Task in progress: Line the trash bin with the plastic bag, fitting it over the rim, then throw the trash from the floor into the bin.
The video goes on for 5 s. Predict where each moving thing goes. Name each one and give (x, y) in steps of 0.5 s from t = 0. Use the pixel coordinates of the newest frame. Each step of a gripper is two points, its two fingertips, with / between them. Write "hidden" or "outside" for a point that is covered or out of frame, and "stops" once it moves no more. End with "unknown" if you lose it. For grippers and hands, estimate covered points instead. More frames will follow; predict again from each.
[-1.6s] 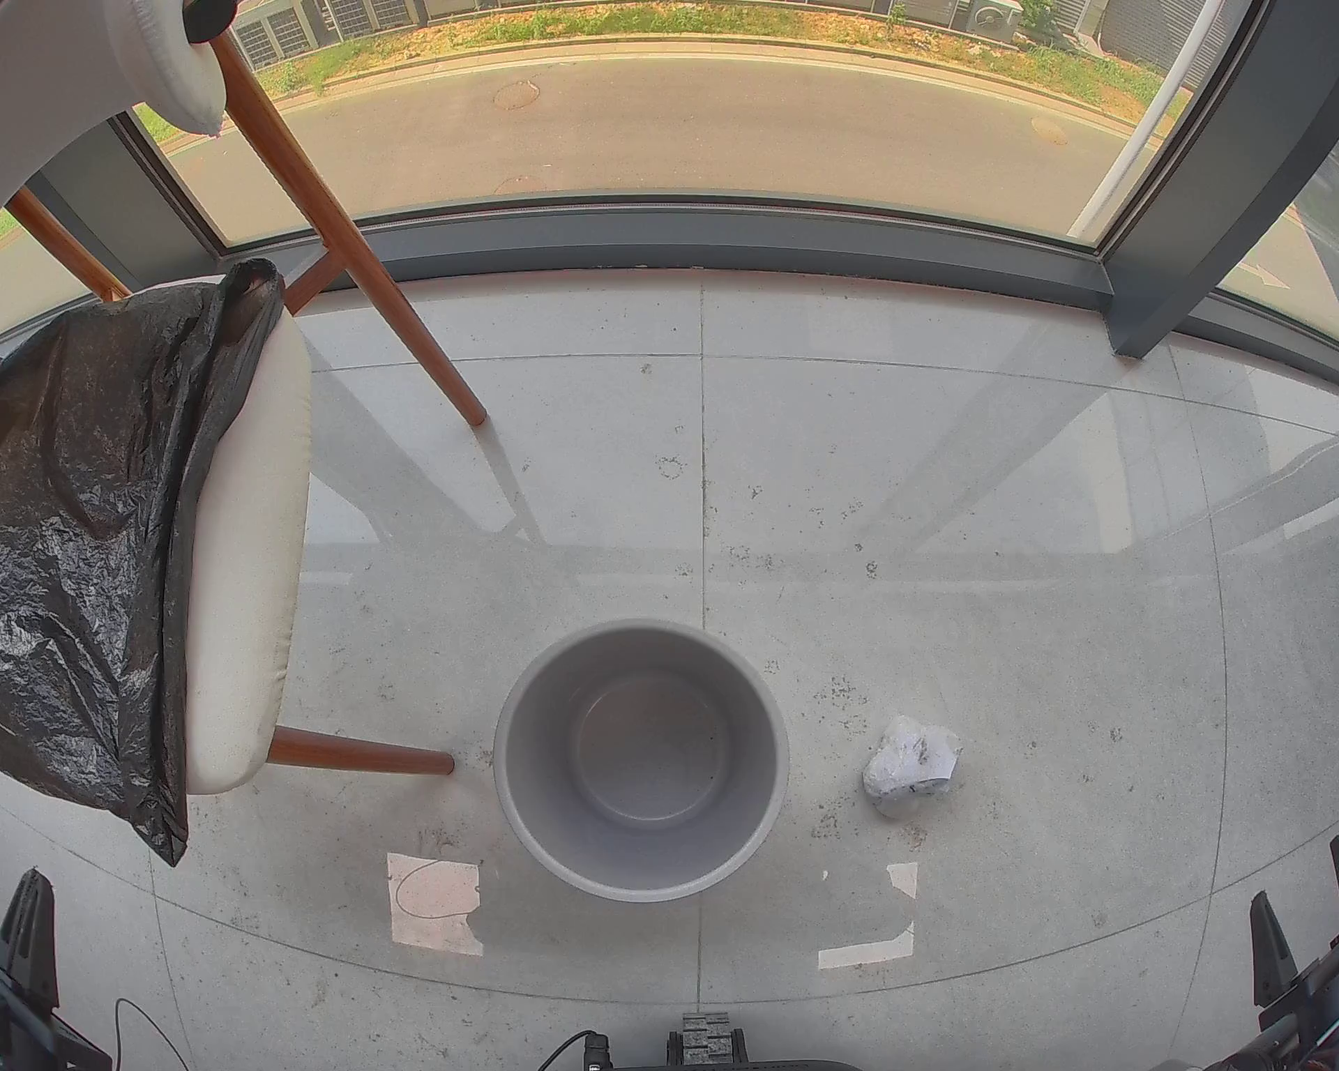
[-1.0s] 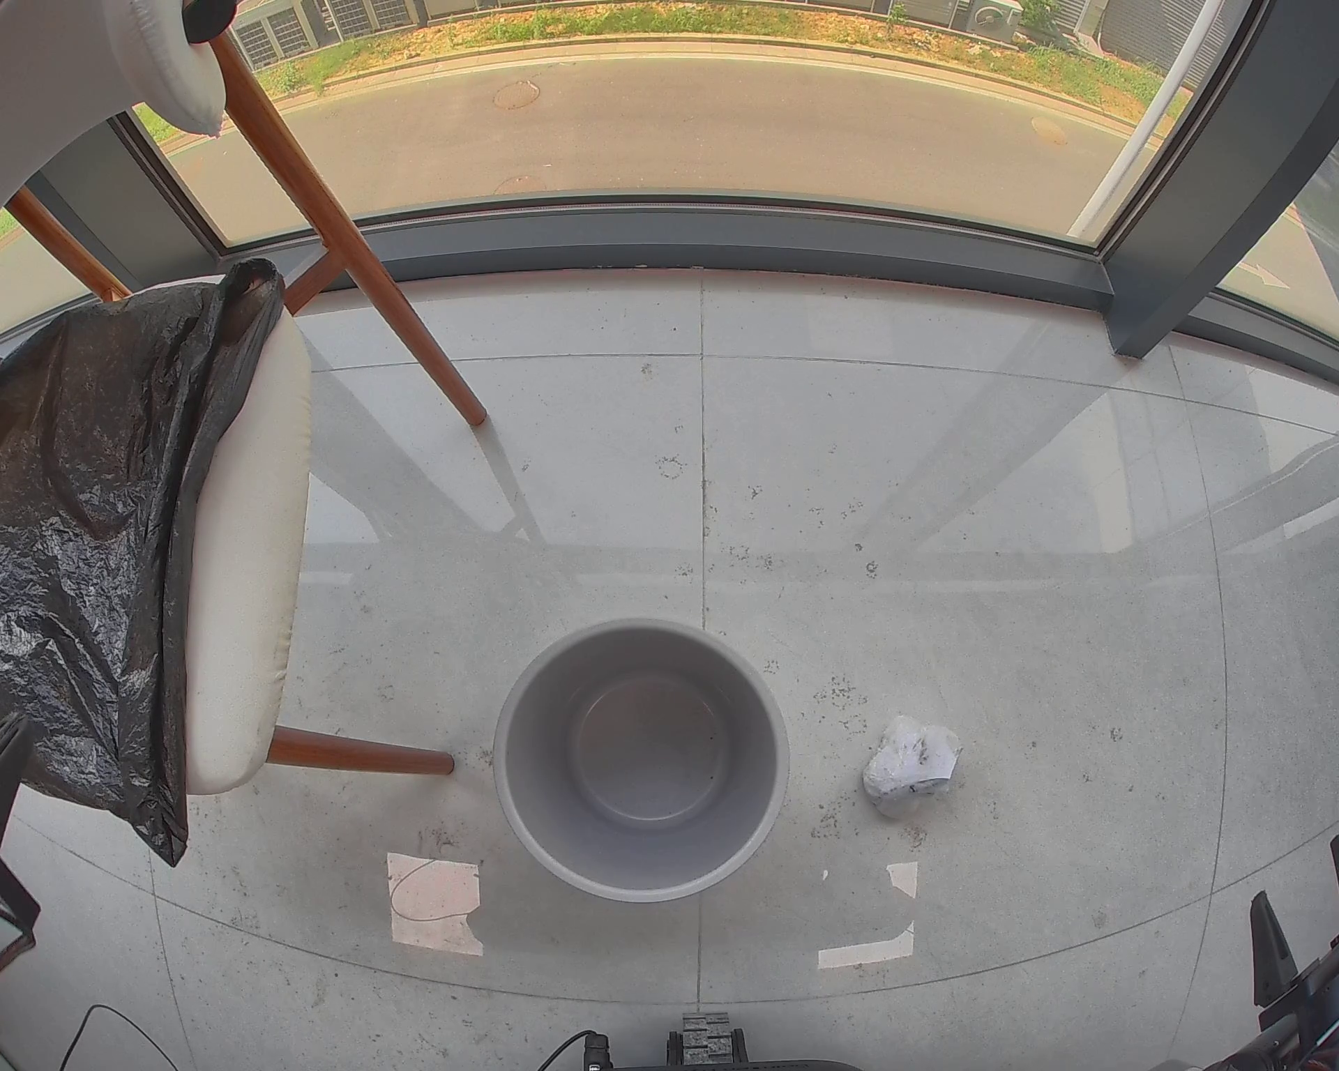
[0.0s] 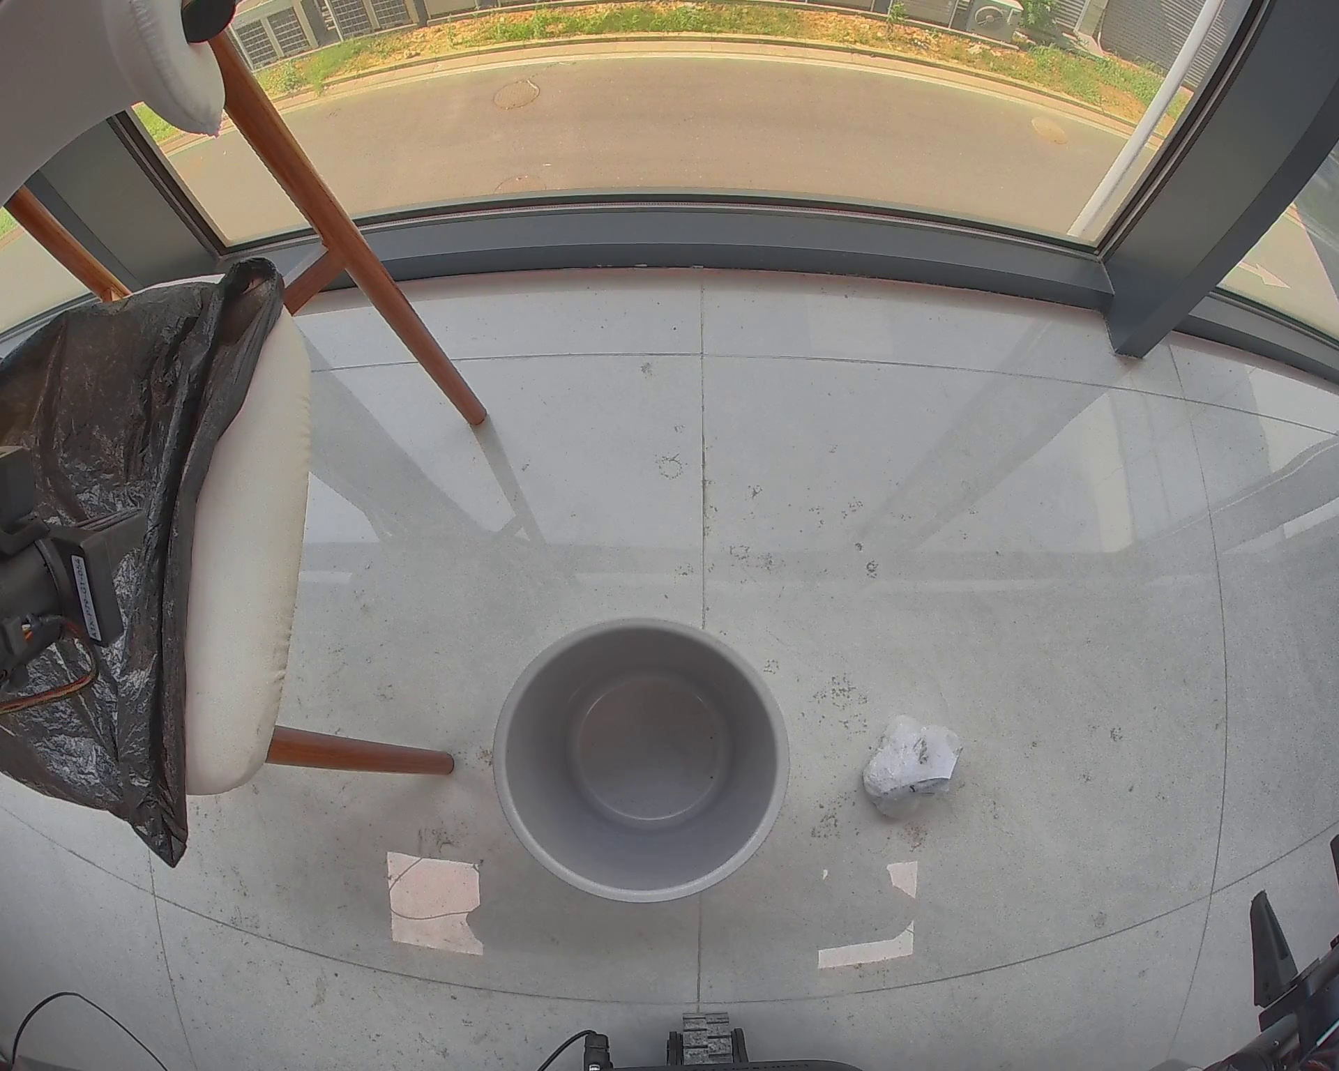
black plastic bag: (109, 540) (105, 537) (101, 534) (163, 511) (240, 484) (318, 456) (534, 613) (750, 770) (777, 799) (760, 740) (741, 715)
robot's left gripper: (136, 519)/(143, 520) (113, 497)/(213, 504) (168, 530)/(182, 531) (158, 537)/(163, 537) (197, 586)/(203, 590) (340, 663)/(345, 674) (705, 1033)/(710, 1053) (796, 1041)/(799, 1056) (621, 913)/(624, 923) (620, 825)/(624, 834) (587, 760)/(592, 768)
robot's right gripper: (1260, 894)/(1333, 844) (1260, 894)/(1333, 844) (1260, 894)/(1333, 844) (1261, 894)/(1333, 844) (1261, 894)/(1333, 844) (1261, 894)/(1333, 844) (1261, 893)/(1333, 845) (1262, 892)/(1333, 846) (1262, 892)/(1333, 845) (1299, 859)/outside (1232, 774)/(1284, 738)

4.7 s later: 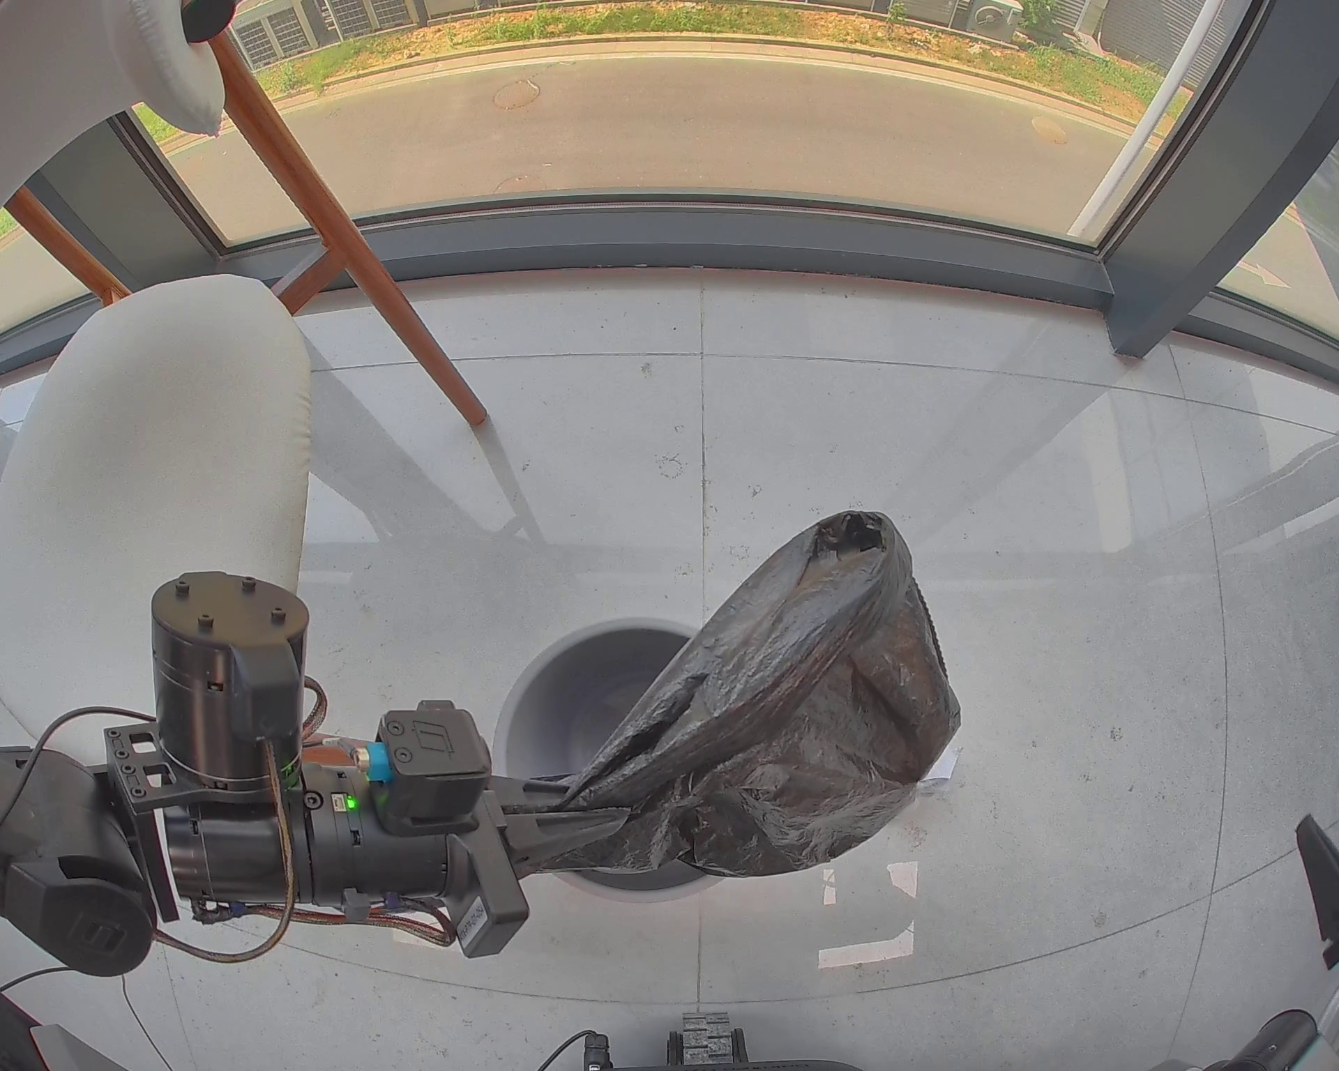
black plastic bag: (757, 728) (730, 706) (702, 683) (678, 668) (665, 680) (622, 702) (578, 724) (600, 734) (639, 742) (670, 750) (672, 754)
robot's left gripper: (618, 806)/(622, 815) (561, 741)/(567, 749) (548, 714)/(554, 721) (554, 701)/(560, 708) (553, 715)/(558, 722) (527, 695)/(533, 702) (516, 716)/(521, 723) (525, 709)/(531, 715) (572, 719)/(578, 725) (657, 817)/(663, 823) (667, 833)/(673, 839)
robot's right gripper: (1303, 819)/outside (1156, 759)/(1219, 725) (1030, 679)/(1089, 661) (961, 650)/(964, 649) (819, 670)/(823, 668) (683, 755)/(687, 753) (659, 791)/(663, 789) (684, 729)/(688, 728) (768, 659)/(773, 658) (763, 725)/(863, 721) (775, 690)/(886, 701)

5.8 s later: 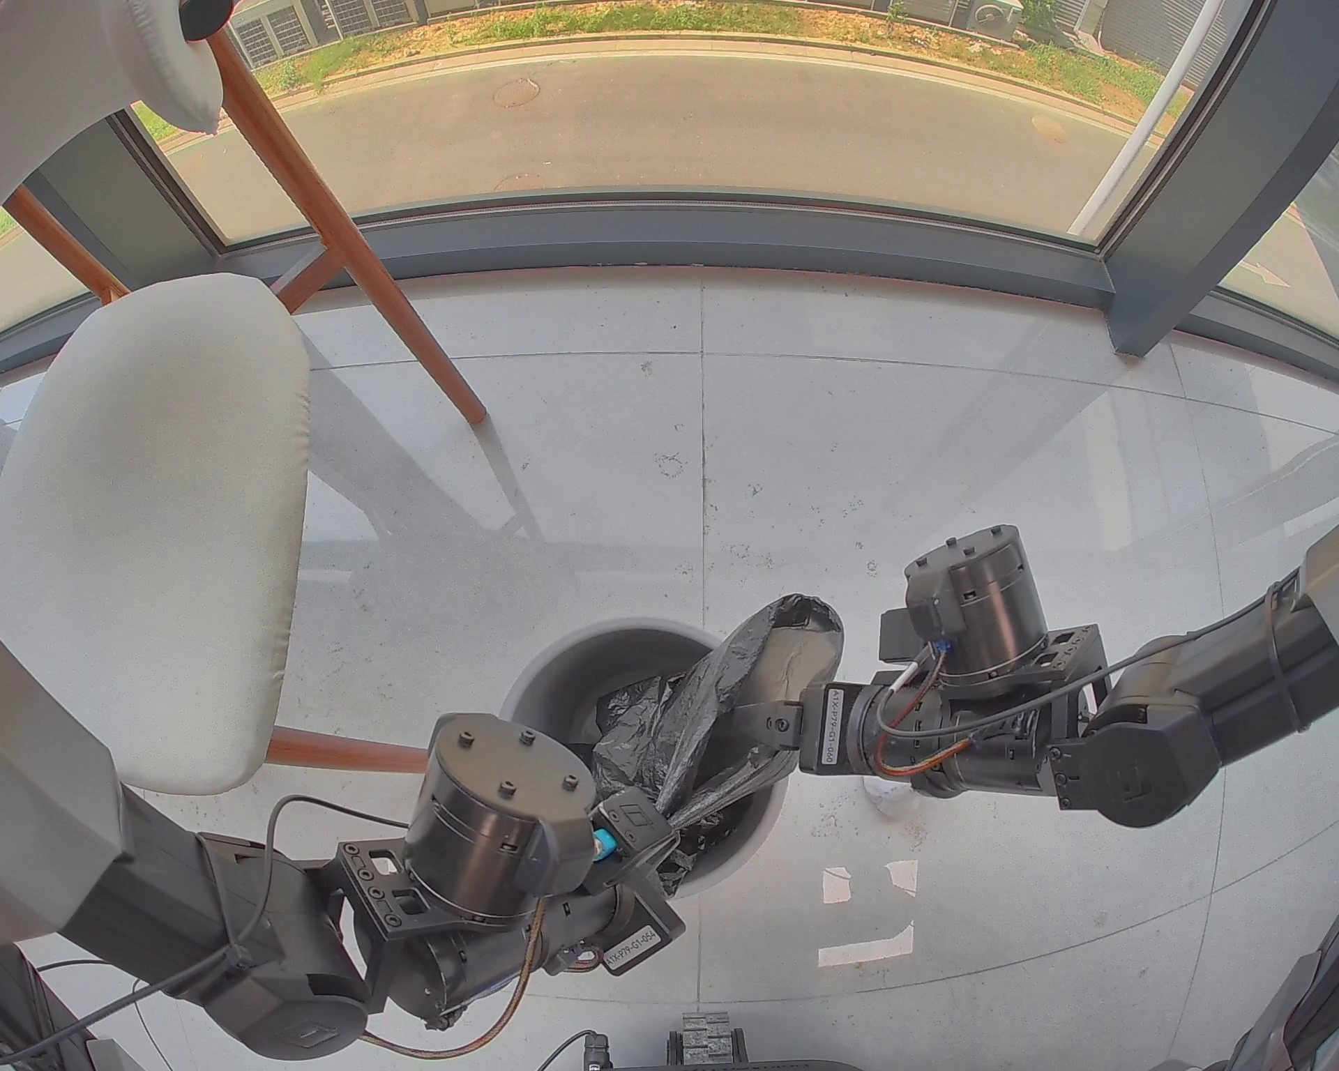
black plastic bag: (674, 757) (674, 759) (680, 764) (677, 766) (674, 769) (649, 764) (642, 711) (638, 704) (636, 708) (634, 711) (640, 734)
robot's left gripper: (664, 832)/(669, 838) (666, 834)/(671, 841) (612, 767)/(709, 873) (580, 726)/(679, 818) (613, 776)/(618, 780) (513, 695)/(518, 698) (513, 643)/(519, 646) (515, 644)/(520, 647) (514, 648)/(519, 650) (514, 650)/(519, 652) (508, 661)/(513, 663)
robot's right gripper: (737, 719)/(845, 726) (776, 714)/(781, 714) (780, 707)/(785, 707) (780, 702)/(785, 703) (798, 703)/(803, 703) (827, 655)/(831, 655) (805, 587)/(810, 587) (762, 637)/(855, 640) (667, 761)/(774, 775) (639, 730)/(722, 751) (729, 795)/(734, 796)

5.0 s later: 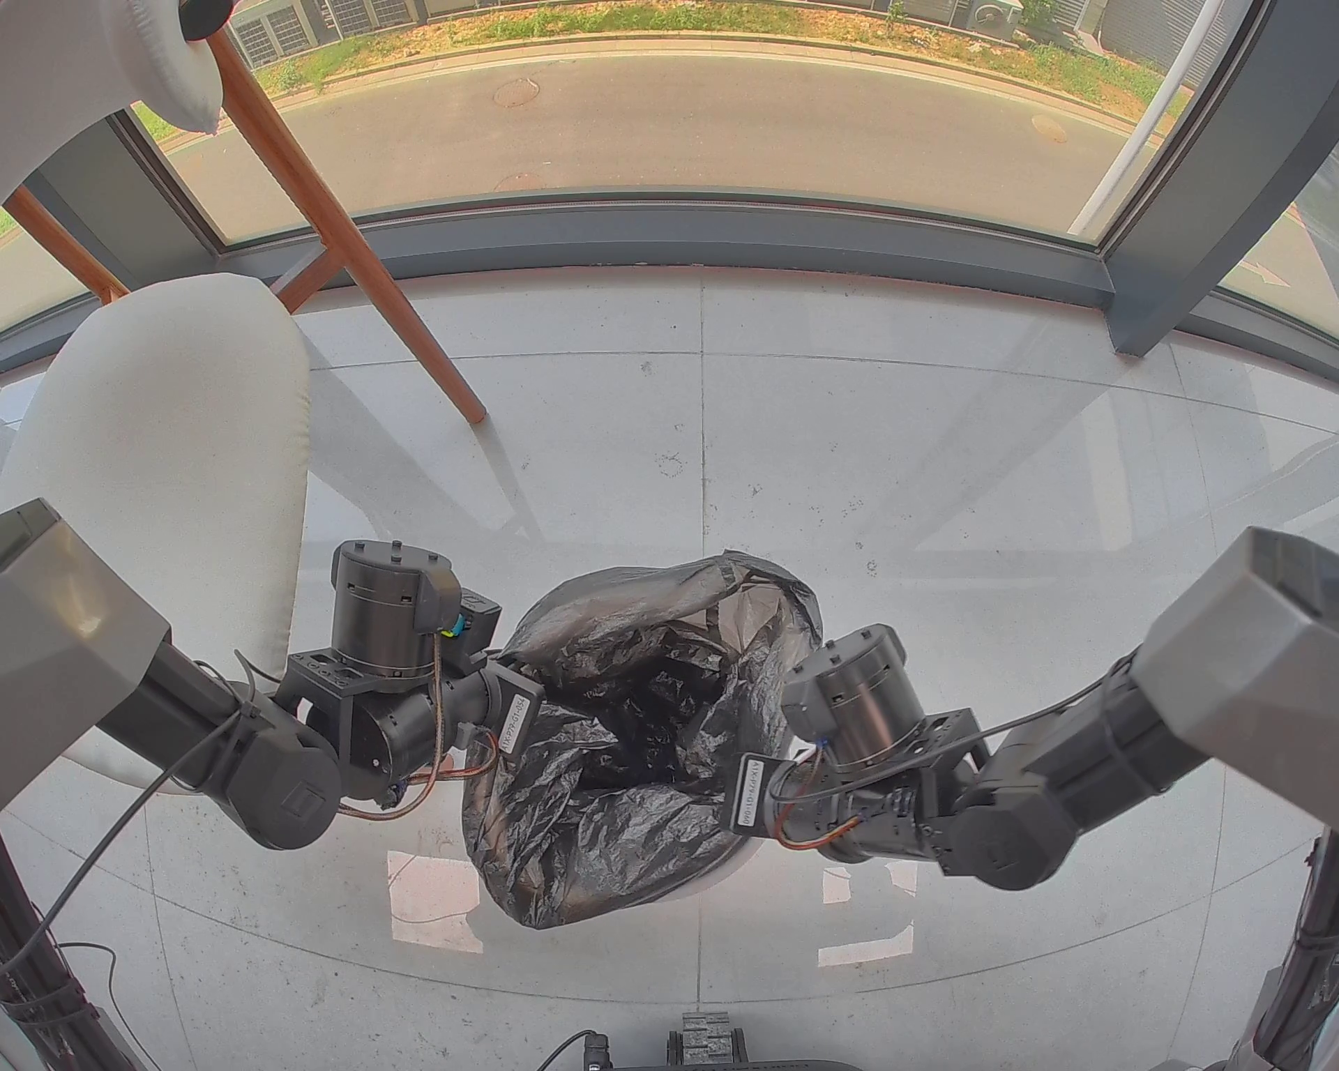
crumpled white paper: hidden hidden hidden (910, 766) (910, 766) (910, 766) (910, 766) (909, 766) (908, 766) (915, 750) (924, 731)
robot's left gripper: (508, 661)/(513, 663) (490, 666)/(495, 669) (483, 675)/(488, 678) (454, 621)/(515, 649) (428, 632)/(535, 685) (428, 656)/(536, 716) (433, 671)/(542, 730) (424, 687)/(532, 744) stops
robot's right gripper: (729, 795)/(734, 796) (801, 871)/(806, 871) (752, 893)/(862, 892) (817, 802)/(919, 819) (954, 713)/(1038, 731) (963, 701)/(1036, 703) (936, 737)/(1003, 750) (904, 723)/(965, 754) (902, 744)/(966, 774) (924, 744)/(947, 756) (934, 749)/(938, 751)

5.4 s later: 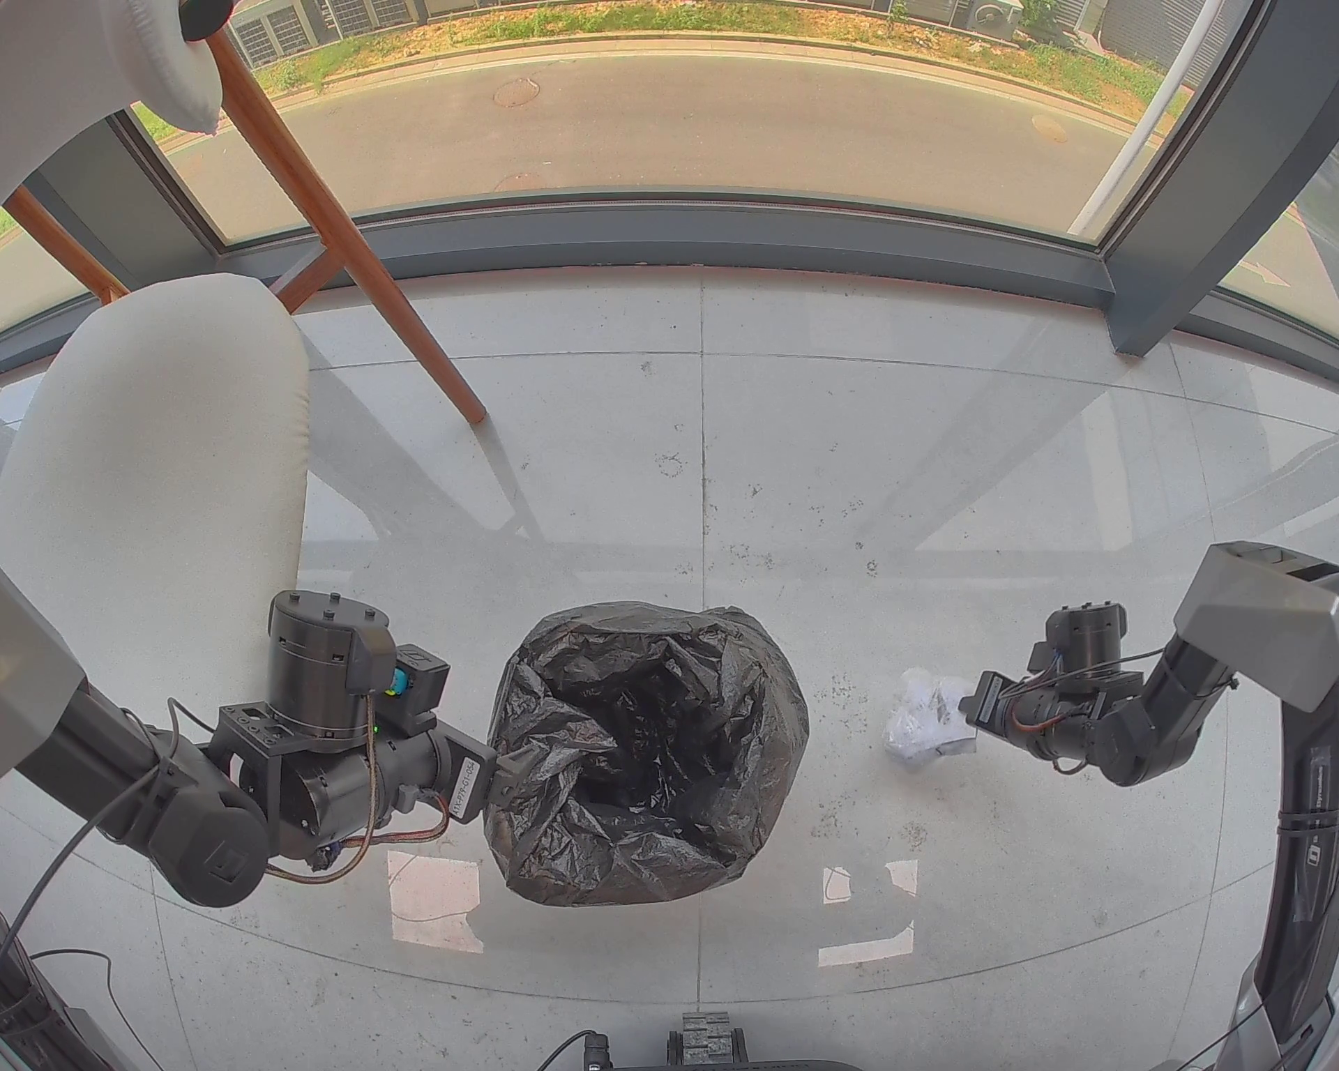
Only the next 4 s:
crumpled white paper: (931, 715) (848, 690) (766, 664) (693, 712) (653, 749) (660, 743) stops
robot's left gripper: (421, 694)/(529, 752) (410, 695)/(520, 755) (403, 689)/(515, 749) (408, 690)/(522, 750) (404, 704)/(520, 768) (349, 721)/(468, 792) (127, 674)/(241, 706) outside outside/(47, 889)
robot's right gripper: (961, 709)/(964, 711) (994, 624)/(998, 626) (835, 622)/(840, 623) (688, 694)/(693, 694) (675, 715)/(737, 714) (857, 566)/(950, 591) (1243, 614)/(1293, 655) (1285, 768)/(1333, 781) (1262, 874)/(1332, 840)

